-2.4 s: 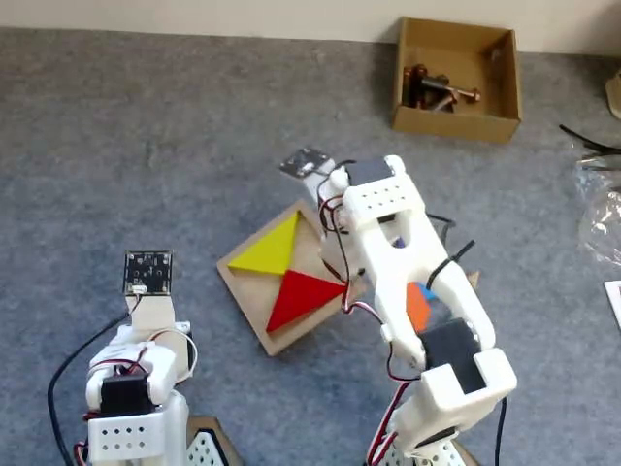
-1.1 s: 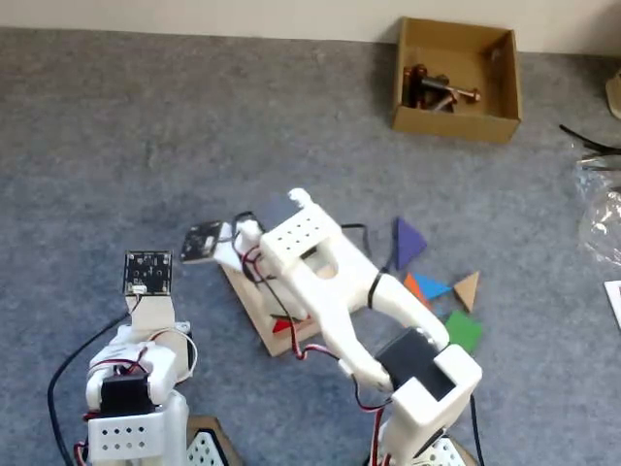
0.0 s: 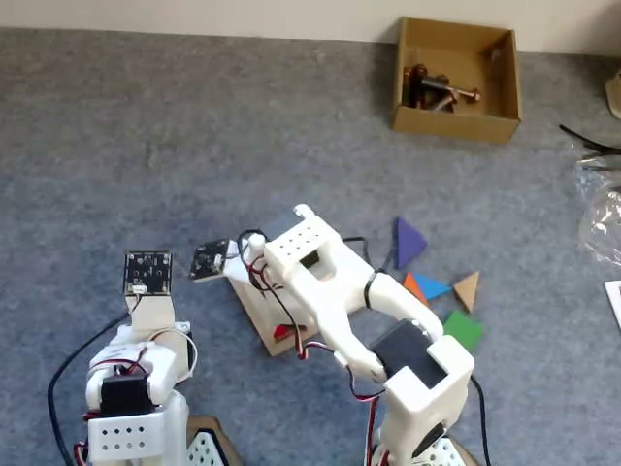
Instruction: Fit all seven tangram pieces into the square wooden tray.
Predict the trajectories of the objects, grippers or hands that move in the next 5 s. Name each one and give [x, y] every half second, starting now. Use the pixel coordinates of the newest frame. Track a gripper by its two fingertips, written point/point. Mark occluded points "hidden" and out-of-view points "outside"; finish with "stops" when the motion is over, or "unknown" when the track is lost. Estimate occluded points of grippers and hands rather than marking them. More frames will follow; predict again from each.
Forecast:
square wooden tray: [289, 277] [289, 277] [289, 277] [288, 278] [286, 280] [284, 282] [282, 282] [280, 282] [280, 282] [275, 281] [263, 276]
large red triangle: [302, 299] [301, 298] [300, 297] [298, 296] [295, 298] [291, 299] [288, 300] [286, 300] [285, 300] [278, 298] [262, 295]
right gripper: [300, 307]/[302, 298] [298, 303]/[301, 295] [297, 300]/[300, 292] [295, 298]/[299, 290] [293, 297]/[298, 289] [291, 295]/[297, 288] [290, 293]/[297, 286] [291, 294]/[298, 287] [292, 295]/[299, 288] [287, 294]/[292, 287] [273, 290]/[279, 283]

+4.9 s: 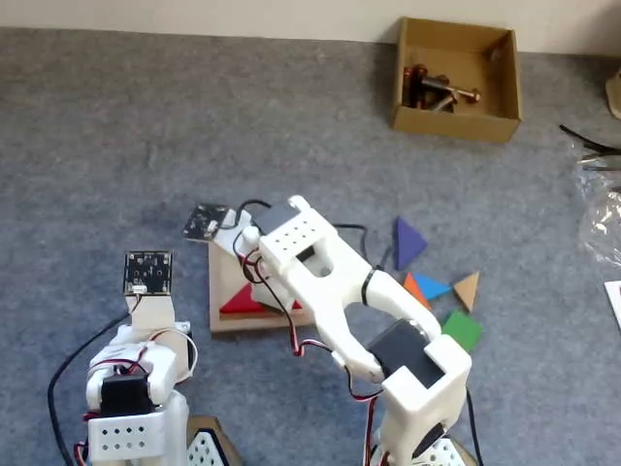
square wooden tray: [264, 277] [258, 273] [249, 278] stops
large red triangle: [263, 295] [257, 293] [242, 300] [237, 303] [234, 304] [233, 304] [233, 304] [234, 304] stops
right gripper: [274, 290]/[279, 283] [270, 287]/[276, 281] [253, 298]/[259, 291] [248, 305]/[254, 299] [243, 322]/[249, 316] [239, 329]/[245, 322] [235, 333]/[241, 326] [234, 328]/[240, 322] [240, 314]/[246, 307] [256, 298]/[263, 291] [269, 288]/[276, 282]

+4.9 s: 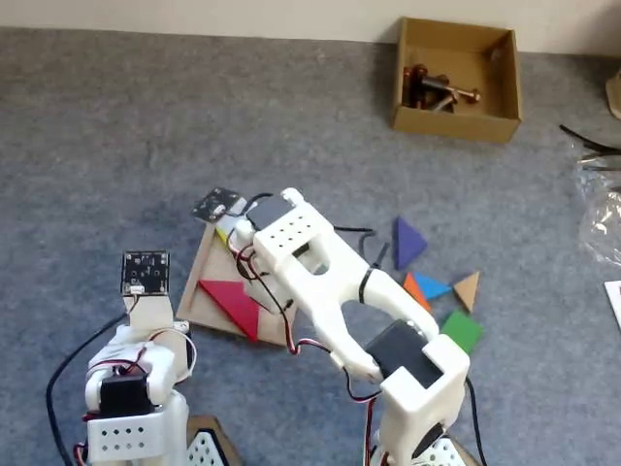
square wooden tray: [246, 280] [246, 280] [246, 280] [249, 279] [256, 279] [273, 277] [277, 277] [273, 283] stops
large red triangle: [238, 302] [238, 302] [238, 302] [241, 301] [250, 300] [276, 298] [278, 299] [267, 305] [260, 311] [260, 309] [253, 298]
large yellow triangle: [254, 249] [254, 249] [254, 249] [255, 248] [258, 248] [269, 247] [272, 247] [272, 253] stops
right gripper: [269, 288]/[276, 282] [270, 291]/[277, 285] [269, 294]/[276, 288] [269, 294]/[276, 288] [283, 293]/[290, 288] [312, 281]/[319, 276] [307, 288]/[314, 283] [289, 303]/[297, 296] [278, 310]/[284, 303] [276, 309]/[282, 302] [269, 300]/[276, 293]

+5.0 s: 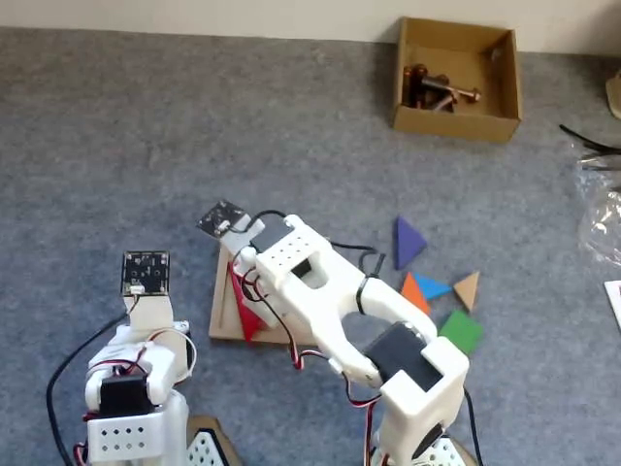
large red triangle: [253, 298] [243, 287] stops
right gripper: [269, 300]/[276, 293] [257, 293]/[264, 286] [275, 278]/[283, 271] [365, 250]/[374, 245] [465, 256]/[476, 254] [482, 277]/[496, 274] [454, 280]/[472, 274] [427, 282]/[448, 274] [405, 288]/[429, 277] [407, 306]/[432, 290] [410, 317]/[434, 296]

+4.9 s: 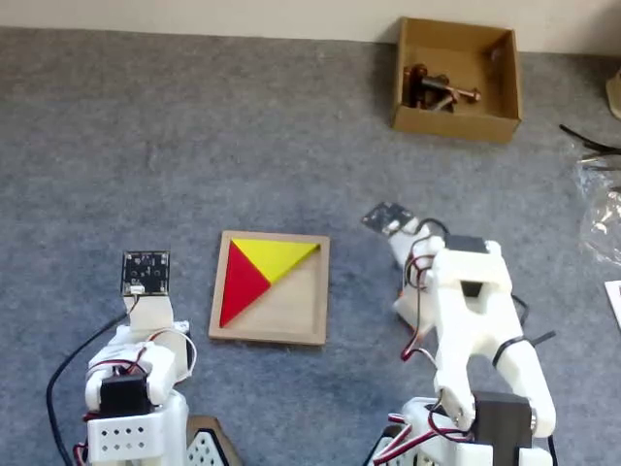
orange parallelogram: [414, 305] [411, 307] [409, 308] [409, 308] [407, 313] [405, 319] [402, 323] [402, 323] [397, 318] [364, 294] [340, 270]
right gripper: [410, 317]/[435, 296] [408, 319]/[433, 297] [406, 318]/[429, 297] [398, 318]/[423, 298] [394, 320]/[419, 301] [392, 322]/[417, 307] [389, 322]/[413, 311] [389, 322]/[413, 311] [383, 315]/[408, 306] [352, 288]/[376, 284] [328, 264]/[353, 262]

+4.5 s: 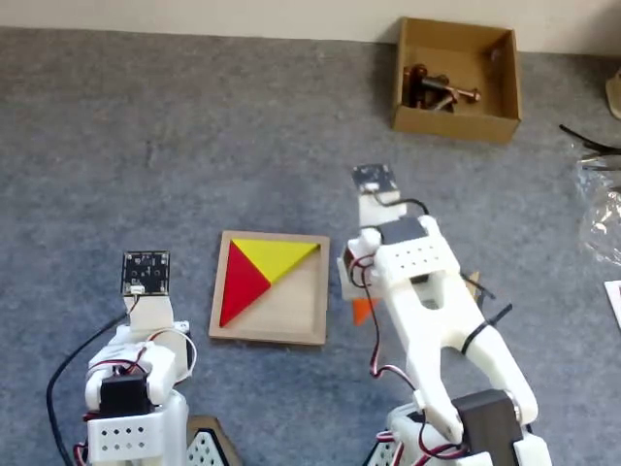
orange parallelogram: [364, 294] [340, 270] [324, 250] [317, 245] [299, 263] [301, 274] [304, 281] stops
right gripper: [352, 288]/[376, 284] [328, 264]/[353, 262] [311, 243]/[337, 242] [304, 238]/[329, 237] [286, 256]/[311, 255] [288, 266]/[313, 266] [292, 273]/[316, 275] [290, 270]/[315, 272] [290, 272]/[315, 274] stops

